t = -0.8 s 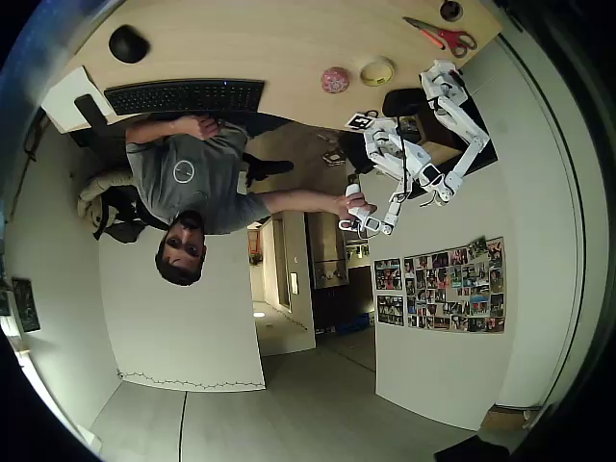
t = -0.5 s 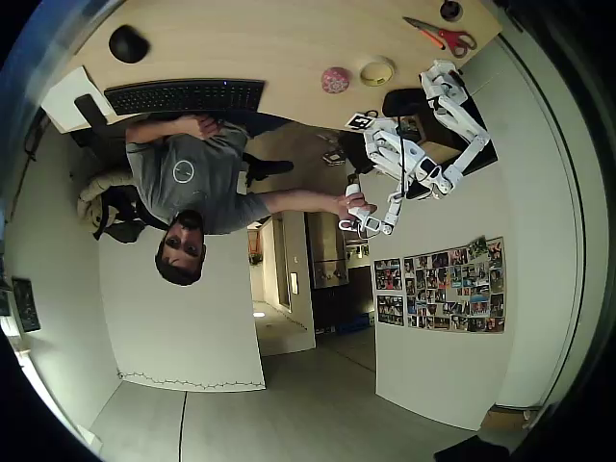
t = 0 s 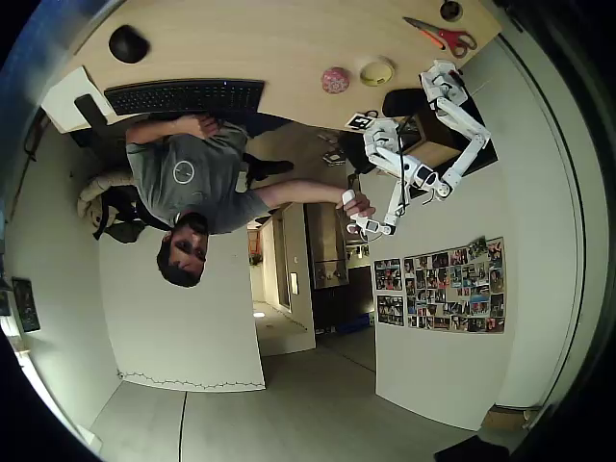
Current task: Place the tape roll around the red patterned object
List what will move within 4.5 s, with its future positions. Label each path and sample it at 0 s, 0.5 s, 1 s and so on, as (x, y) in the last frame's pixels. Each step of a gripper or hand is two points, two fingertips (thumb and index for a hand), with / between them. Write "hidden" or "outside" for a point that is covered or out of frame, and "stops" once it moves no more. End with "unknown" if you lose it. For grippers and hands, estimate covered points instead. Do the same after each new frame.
masking tape roll: (376, 71) (376, 71) (376, 71) (376, 72) (376, 72) (366, 79) (348, 88) (338, 81) stops
white robot gripper: (377, 147)/(374, 153) (385, 124)/(385, 130) (388, 99)/(391, 106) (384, 84)/(380, 91) (376, 82)/(370, 89) (363, 93)/(361, 100) (346, 103)/(344, 111) (335, 94)/(334, 103) (353, 104)/(351, 111) (371, 113)/(368, 120)
human hand on the right: (351, 229)/(372, 211) (342, 209)/(369, 199) (331, 192)/(360, 187) (322, 183)/(346, 179) (321, 186)/(342, 181) (320, 199)/(341, 192) (309, 204)/(329, 197) (300, 202)/(319, 192) (317, 207)/(341, 198) (333, 213)/(363, 204)

